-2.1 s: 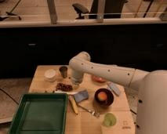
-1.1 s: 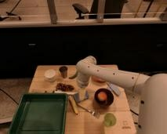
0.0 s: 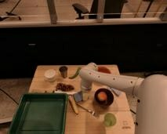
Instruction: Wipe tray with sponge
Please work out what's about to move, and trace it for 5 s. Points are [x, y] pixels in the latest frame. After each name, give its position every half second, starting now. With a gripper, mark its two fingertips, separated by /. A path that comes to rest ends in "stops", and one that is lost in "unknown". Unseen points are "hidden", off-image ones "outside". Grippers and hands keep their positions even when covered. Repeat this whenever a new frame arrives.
blue sponge: [81, 96] [81, 96] [77, 95] [72, 93] [68, 92] [64, 90] [60, 89] [59, 91] [58, 92] [57, 93] [56, 94]
robot's right gripper: [84, 101]/[82, 93] [83, 97]/[83, 96] [82, 93]/[82, 92] [78, 89]/[78, 88] [72, 86]/[71, 85] [68, 87]/[67, 86] [63, 88]/[63, 87] [60, 90]/[59, 89] [59, 91]/[58, 90] [58, 91]/[58, 91] [57, 91]/[56, 90]

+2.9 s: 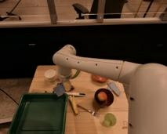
blue sponge: [60, 89] [59, 90] [58, 92] [57, 93] [56, 94] [55, 95] [54, 96] [53, 98] [52, 99] [51, 100] [50, 101]
robot's right gripper: [64, 87]/[63, 87] [60, 89]/[60, 89] [59, 91]/[59, 90] [58, 91]/[58, 90] [57, 91]/[57, 90] [54, 92]/[53, 91] [53, 92]/[52, 91] [52, 94]/[51, 93] [51, 95]/[51, 94] [52, 97]/[51, 97] [52, 99]/[51, 98]

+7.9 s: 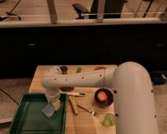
blue sponge: [49, 110] [49, 111] [50, 111] [46, 111] [42, 110] [44, 114] [49, 118] [49, 112] [42, 112] [42, 116] [52, 117]
robot's right gripper: [51, 108]/[51, 107] [52, 108]/[51, 108] [52, 109]/[51, 108] [52, 105]/[51, 104] [44, 106]/[43, 106] [40, 116]/[38, 115] [50, 116]/[49, 115] [51, 109]/[50, 108] [39, 109]/[38, 109] [40, 116]/[39, 116] [51, 115]/[50, 114]

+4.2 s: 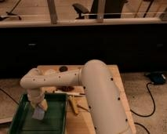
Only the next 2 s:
blue sponge: [39, 113] [46, 116] [51, 114] [46, 110] [41, 112]
robot's right gripper: [37, 112]/[36, 112] [45, 117]/[43, 117] [52, 112]/[51, 112] [45, 108]/[44, 107] [38, 116]/[37, 116]

